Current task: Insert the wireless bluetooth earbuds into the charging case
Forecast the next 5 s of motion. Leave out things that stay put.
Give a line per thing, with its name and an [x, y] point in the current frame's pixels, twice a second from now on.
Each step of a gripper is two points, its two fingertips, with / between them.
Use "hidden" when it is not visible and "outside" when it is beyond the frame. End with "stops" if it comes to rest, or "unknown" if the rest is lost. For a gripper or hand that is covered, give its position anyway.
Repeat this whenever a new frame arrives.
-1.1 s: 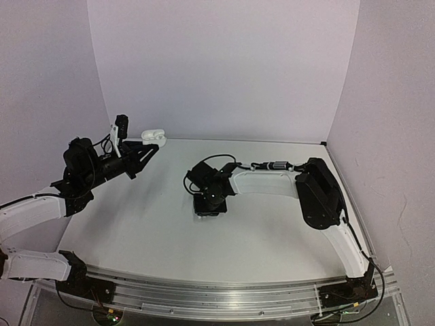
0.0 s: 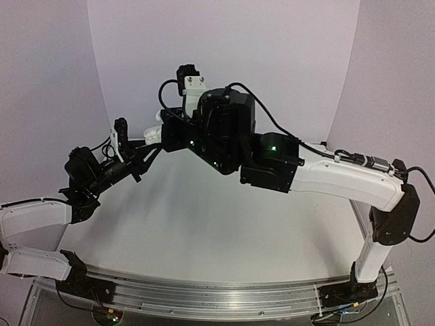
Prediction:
white charging case: [156, 136] [157, 136] [158, 136] [159, 137] [161, 140] [161, 141] [160, 140] [166, 158] [171, 173] [169, 154] [173, 151]
white earbud: [159, 116] [154, 125] [152, 131] [152, 136] [154, 139] [155, 139] [154, 139] hidden hidden hidden hidden
robot's left gripper: [156, 141]/[160, 145] [160, 140]/[164, 145] [160, 140]/[165, 145] [161, 140]/[165, 145] [162, 142]/[166, 146] [163, 146]/[167, 150] [162, 144]/[166, 148] [162, 148]/[167, 153] [165, 168]/[168, 176] [166, 152]/[169, 161] [173, 153]/[172, 156]
robot's right gripper: [165, 113]/[166, 113] [153, 126]/[155, 125] [154, 126]/[155, 126] [157, 132]/[158, 132] [157, 136]/[159, 135] [159, 142]/[164, 139] [158, 144]/[167, 139] [156, 131]/[170, 123] [166, 123]/[183, 116] [184, 118]/[200, 115] [186, 116]/[205, 111]

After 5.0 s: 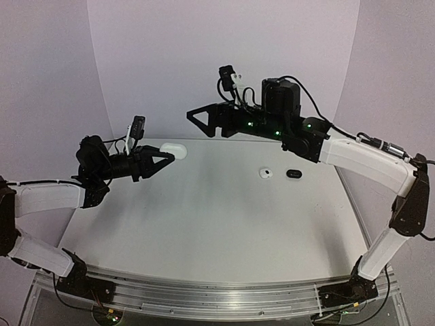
white charging case: [173, 151] [169, 144] [167, 140] [168, 139] [204, 133] [237, 166] [232, 170] [234, 176] [236, 175] stops
robot's left gripper: [173, 154]/[172, 157] [170, 146]/[168, 147] [169, 144]/[167, 146] [169, 144]/[167, 145] [165, 152]/[173, 161] [160, 166]/[172, 176] [163, 169]/[174, 180] [162, 169]/[173, 179] stops
robot's right gripper: [187, 116]/[206, 111] [174, 144]/[183, 140] [171, 148]/[176, 146] [172, 144]/[174, 143] [200, 137]/[202, 138] [239, 164]/[241, 166] [234, 169]/[236, 171] [236, 176]/[238, 178] [236, 175]/[242, 179] [239, 171]/[246, 174] [241, 159]/[251, 161]

